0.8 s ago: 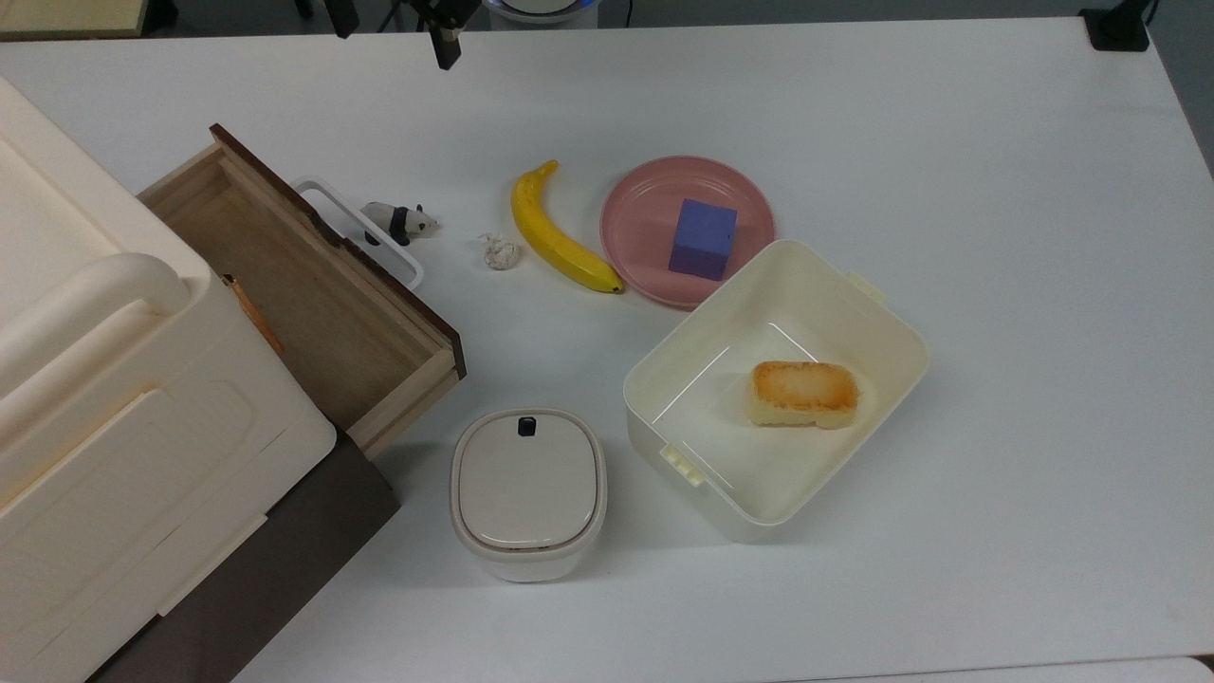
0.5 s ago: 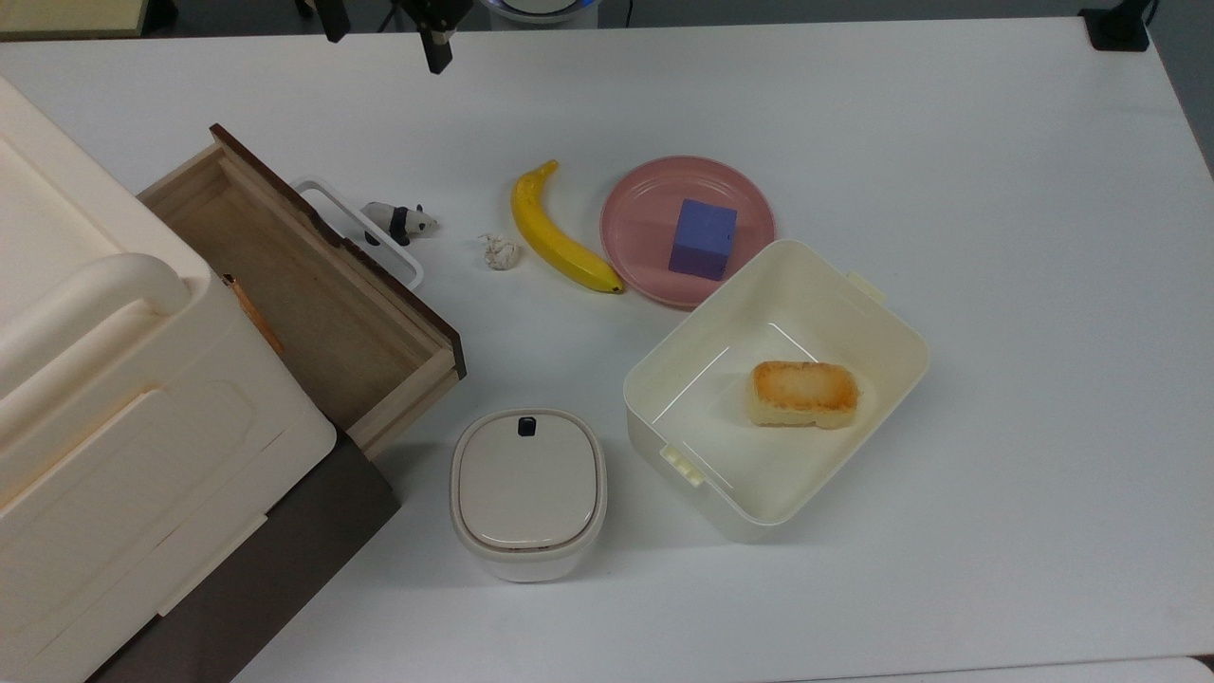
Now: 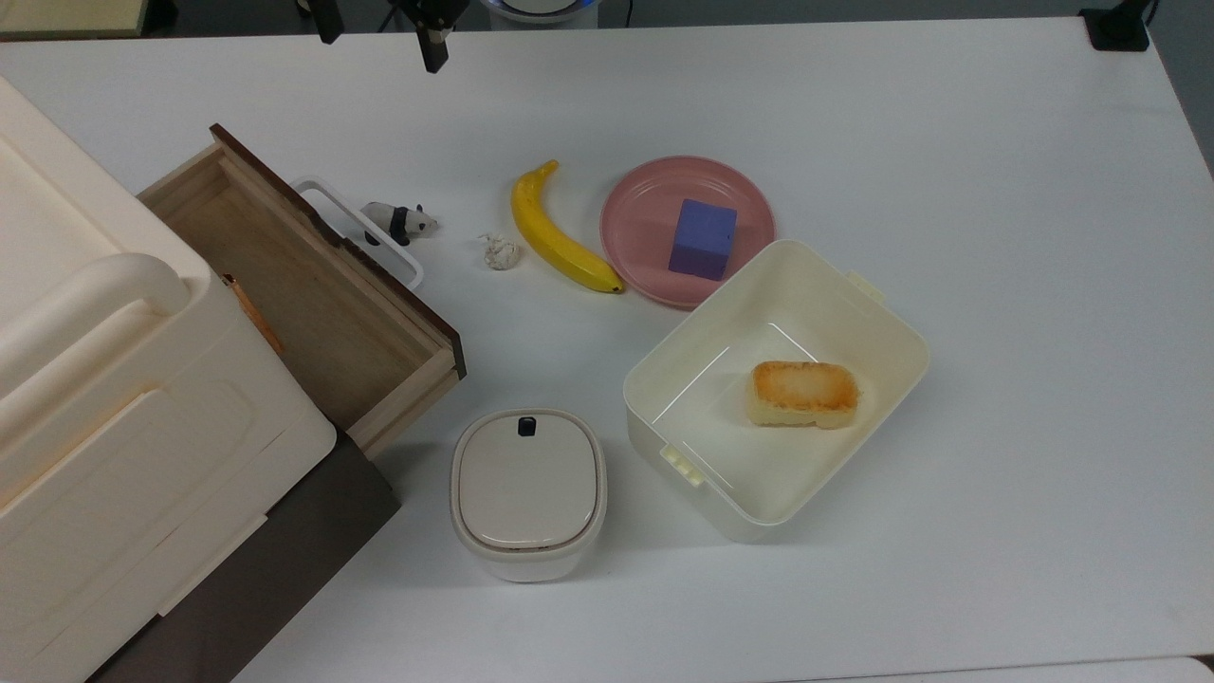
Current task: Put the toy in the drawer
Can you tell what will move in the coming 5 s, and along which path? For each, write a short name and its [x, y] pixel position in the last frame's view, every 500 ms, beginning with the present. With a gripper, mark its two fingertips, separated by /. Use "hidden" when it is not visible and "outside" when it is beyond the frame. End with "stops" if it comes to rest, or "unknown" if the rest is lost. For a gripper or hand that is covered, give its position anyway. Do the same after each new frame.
black and white toy panda: [398, 224] [398, 224] [398, 224] [398, 224] [398, 224] [396, 223] [375, 225] [385, 204] [357, 152] [277, 122] [233, 173]
gripper: [336, 39]/[429, 62] [347, 31]/[440, 56] [347, 17]/[412, 63] [367, 117]/[404, 176] [381, 177]/[415, 234] [380, 195]/[409, 243] [388, 220]/[401, 239] [404, 213]/[419, 232] [387, 122]/[408, 140] [307, 102]/[321, 121] [276, 164]/[284, 184]

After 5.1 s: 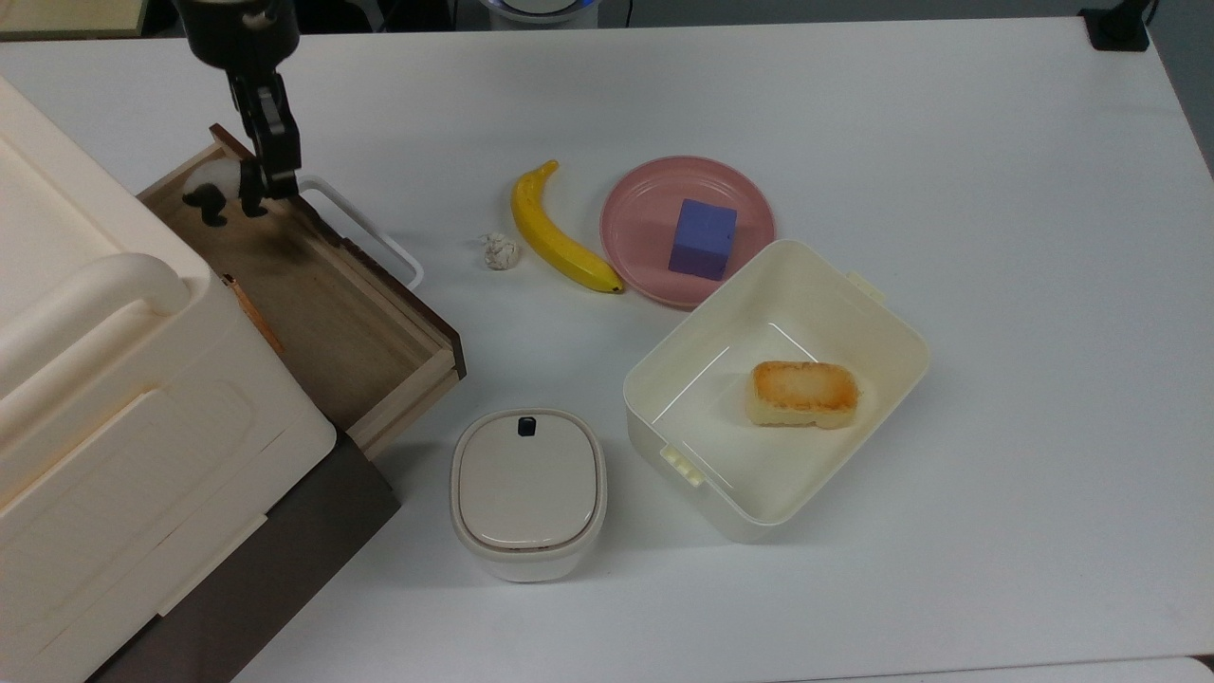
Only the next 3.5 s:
black and white toy panda: [231, 186] [208, 221] [241, 241] [249, 249] stops
gripper: [275, 173]/[284, 194] [253, 216]/[258, 238] [225, 196]/[231, 256] [215, 167]/[222, 233] [208, 55]/[264, 114] [261, 6]/[348, 48] outside outside

